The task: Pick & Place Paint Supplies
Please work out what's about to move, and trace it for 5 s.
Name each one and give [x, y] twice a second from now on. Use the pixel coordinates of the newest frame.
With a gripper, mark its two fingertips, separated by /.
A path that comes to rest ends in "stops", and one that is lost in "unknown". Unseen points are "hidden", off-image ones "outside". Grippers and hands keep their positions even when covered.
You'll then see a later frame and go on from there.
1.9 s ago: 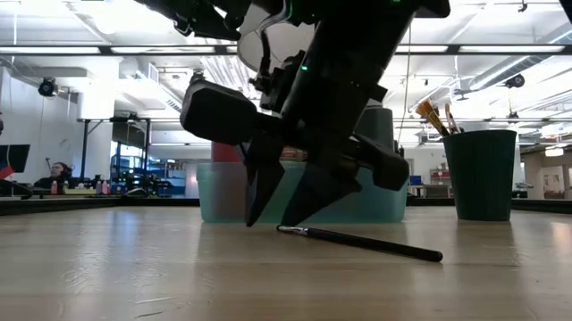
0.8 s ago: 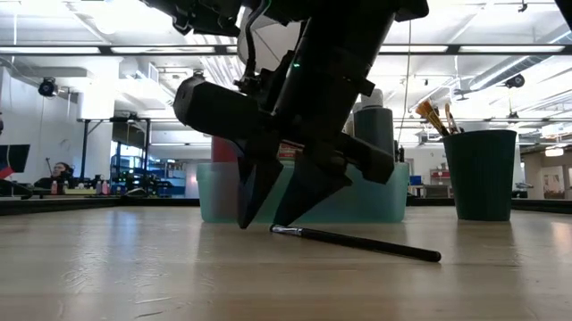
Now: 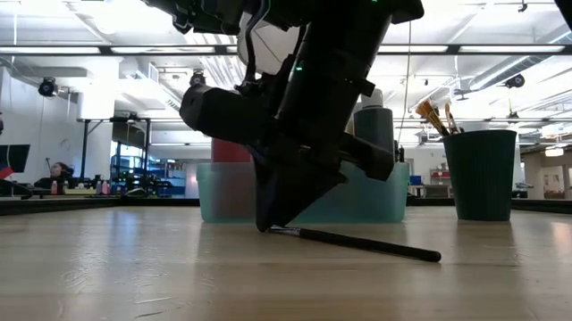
black paintbrush: [356, 243] [351, 245] [383, 217] [449, 83] hidden [445, 6] [459, 54] [467, 80] [469, 98] [470, 116] [471, 135]
robot's left gripper: [239, 18]/[240, 17] [239, 18]/[240, 17] [239, 18]/[240, 17] [239, 19]/[240, 18] [238, 22]/[239, 21] [236, 11]/[237, 7] outside outside [155, 36]/[149, 30] [158, 80]/[154, 75] [157, 84]/[153, 80]
robot's right gripper: [265, 237]/[273, 237] [267, 240]/[267, 240] [273, 196]/[273, 196] [325, 108]/[325, 108] outside outside [435, 16]/[435, 16] [441, 37]/[441, 37] [441, 43]/[441, 43] [442, 57]/[442, 57] [445, 88]/[445, 88]

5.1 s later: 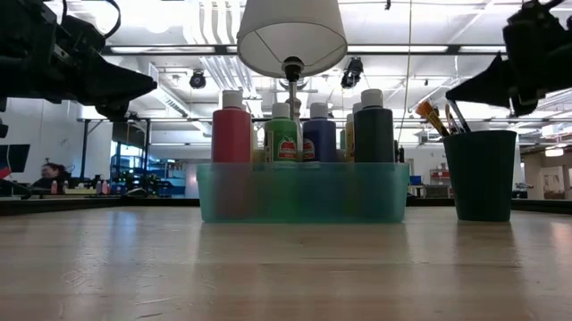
black paintbrush: [471, 138] [470, 151] [472, 164] stops
robot's right gripper: [445, 94]/[446, 94] [445, 99]/[446, 101] [434, 27]/[437, 35] outside outside outside outside outside outside [474, 17]/[474, 17] [458, 31]/[458, 31]

